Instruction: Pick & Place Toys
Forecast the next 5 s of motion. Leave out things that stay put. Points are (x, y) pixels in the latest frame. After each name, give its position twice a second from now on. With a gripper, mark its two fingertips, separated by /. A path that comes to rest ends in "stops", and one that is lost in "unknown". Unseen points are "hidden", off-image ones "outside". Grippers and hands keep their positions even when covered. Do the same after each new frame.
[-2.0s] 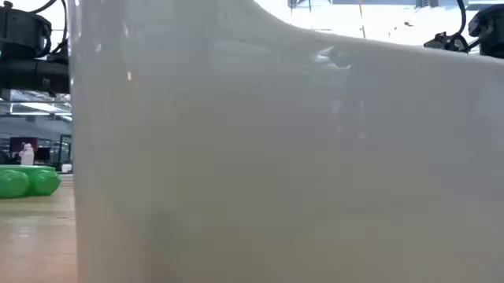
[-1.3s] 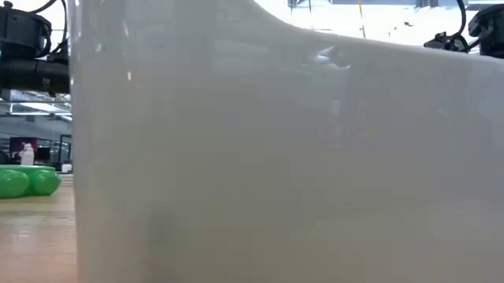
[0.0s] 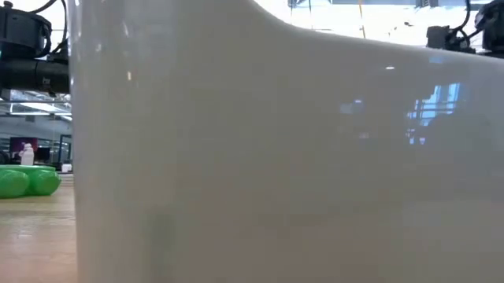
robot's left gripper: (141, 87)/(141, 86) (141, 87)/(141, 86) (141, 87)/(141, 86) (141, 87)/(141, 86) (141, 87)/(141, 86) (131, 38)/(130, 34) (161, 36)/(159, 19) (203, 72)/(201, 55) (201, 125)/(196, 121) (201, 149)/(197, 148) (200, 157)/(198, 157)
robot's right gripper: (375, 80)/(375, 80) (336, 31)/(336, 31) (300, 53)/(300, 53) (299, 51)/(299, 51) (299, 51)/(299, 51) (300, 42)/(300, 43) (301, 12)/(302, 14) (289, 1)/(291, 22) (290, 29)/(294, 49) (292, 37)/(296, 58) (293, 42)/(297, 62)

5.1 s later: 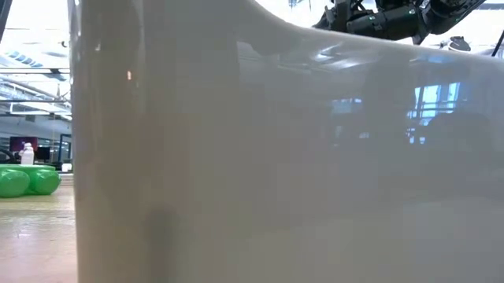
robot's left gripper: (201, 156)/(200, 156) (191, 137)/(190, 136) (223, 70)/(225, 64) (249, 45)/(252, 36) (258, 43)/(262, 35) (261, 36)/(264, 26) (261, 36)/(264, 27) (261, 29)/(264, 12) (242, 8)/outside outside outside
robot's right gripper: (293, 43)/(297, 62) (292, 36)/(296, 56) (286, 13)/(294, 27) (262, 22)/(273, 28) (259, 35)/(272, 36) (263, 41)/(275, 40) (265, 41)/(273, 40) (264, 36)/(272, 36) (275, 25)/(283, 26) (271, 46)/(276, 49) (256, 106)/(259, 107)

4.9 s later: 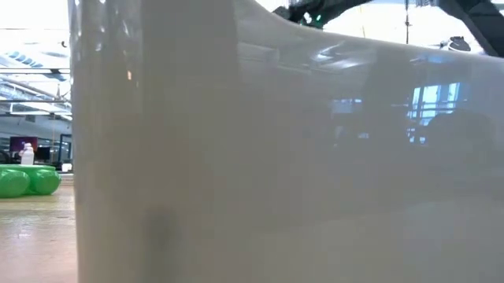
robot's left gripper: outside outside outside outside outside outside outside outside outside outside (144, 78)/(145, 58)
robot's right gripper: (257, 95)/(260, 97) (263, 130)/(266, 131) (243, 133)/(246, 134) (237, 149)/(240, 151) (239, 157)/(243, 158) (240, 165)/(244, 167) (237, 163)/(242, 166) (231, 142)/(238, 146) (226, 80)/(233, 89) (226, 33)/(231, 50) (236, 37)/(243, 53)

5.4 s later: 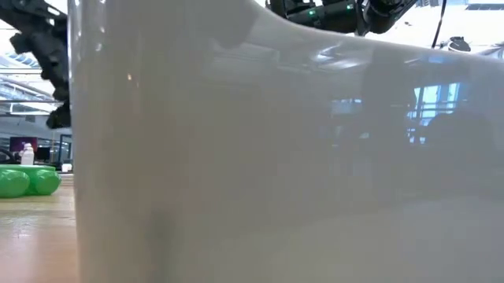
robot's left gripper: (105, 144)/(117, 129) (117, 132)/(126, 120) (119, 106)/(123, 96) (101, 131)/(96, 132) (94, 143)/(85, 140) (99, 151)/(87, 147) (100, 163)/(86, 163) (102, 164)/(89, 164) (101, 164)/(88, 163) (99, 164)/(85, 162) (104, 164)/(88, 164)
robot's right gripper: (237, 36)/(244, 52) (235, 26)/(239, 45) outside/(260, 13) (274, 6)/(271, 29) (272, 10)/(271, 31) (271, 12)/(271, 33) (271, 12)/(271, 34) (271, 15)/(272, 35) stops

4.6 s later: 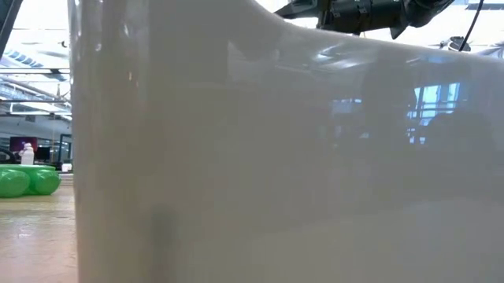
black toy: hidden hidden hidden hidden (74, 156) (75, 158) (76, 159) (75, 165) (75, 171) (74, 176) (74, 176)
robot's left gripper: (99, 164)/(85, 162) (104, 164)/(88, 164) (109, 166)/(95, 166) (103, 169)/(88, 168) (80, 177)/(65, 180) (84, 179)/(70, 182) (84, 179)/(75, 182) (75, 168)/(65, 170) (129, 121)/(136, 115) (187, 50)/(198, 30) (221, 18)/outside
robot's right gripper: (271, 17)/(272, 38) (271, 17)/(272, 38) (271, 17)/(272, 38) (271, 17)/(272, 38) (271, 18)/(272, 38) (271, 17)/(272, 38) (271, 17)/(272, 38) (271, 18)/(272, 38) outside/(270, 20) outside outside

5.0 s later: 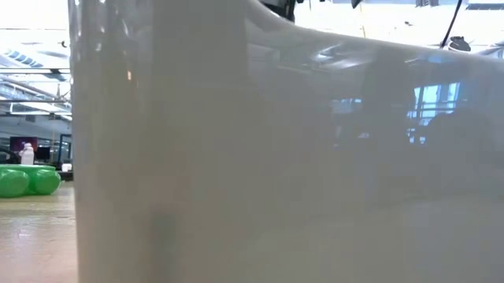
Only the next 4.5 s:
robot's left gripper: (221, 18)/outside (226, 16)/outside outside outside outside outside outside outside outside outside

